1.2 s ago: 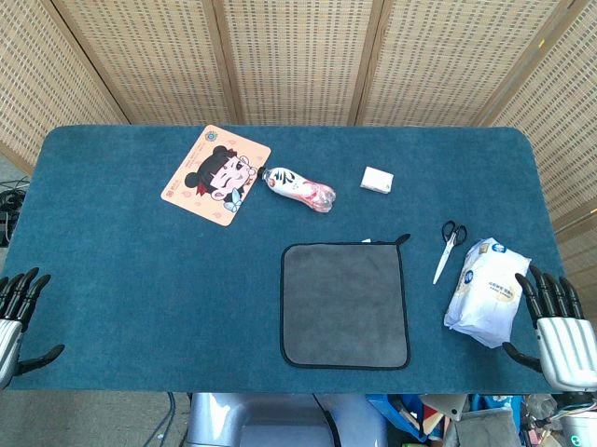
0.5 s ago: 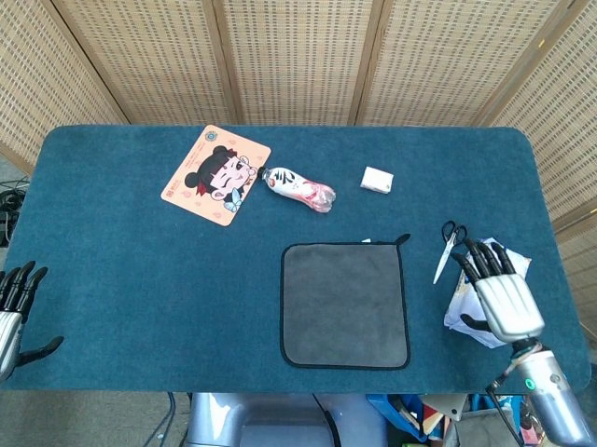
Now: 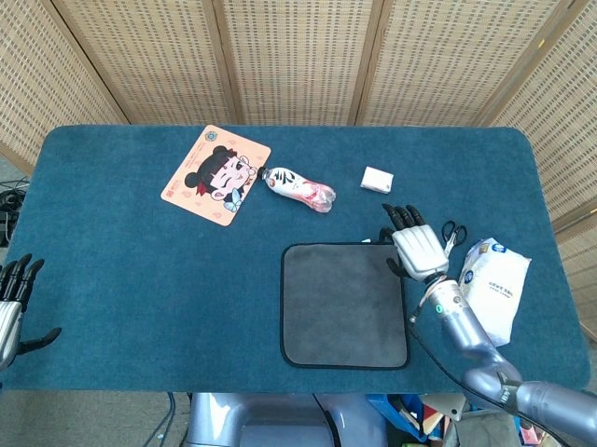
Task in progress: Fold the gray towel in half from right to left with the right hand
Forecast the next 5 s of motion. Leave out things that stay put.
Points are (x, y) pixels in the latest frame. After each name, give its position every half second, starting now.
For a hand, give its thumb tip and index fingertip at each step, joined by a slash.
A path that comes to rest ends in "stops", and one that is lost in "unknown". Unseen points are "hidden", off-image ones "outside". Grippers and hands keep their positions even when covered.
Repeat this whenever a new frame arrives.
gray towel with green underside: (345, 305) (345, 305) (345, 305) (345, 306) (345, 307) (345, 310) (344, 324) (345, 331) stops
right robot hand: (388, 259)/(383, 204) (356, 256)/(354, 207) (355, 254)/(351, 208) (356, 254)/(353, 210) (358, 257)/(355, 211) (359, 270)/(349, 222) (357, 291)/(350, 261) (354, 316)/(345, 286) (355, 329)/(346, 299) (355, 340)/(342, 312) (348, 343)/(329, 321)

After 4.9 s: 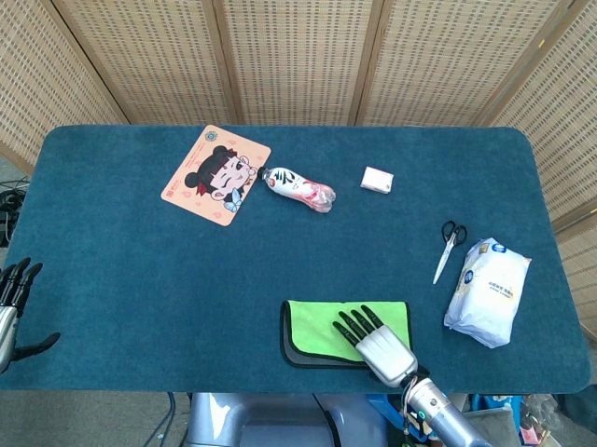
right robot hand: (355, 345)/(334, 323) (317, 336)/(310, 310) (307, 333)/(296, 308) (303, 330)/(292, 304) (298, 334)/(287, 309) (301, 333)/(289, 308) (301, 335)/(288, 309) (296, 342)/(283, 314) (293, 348)/(278, 325) (312, 349)/(284, 321) (339, 346)/(298, 300)

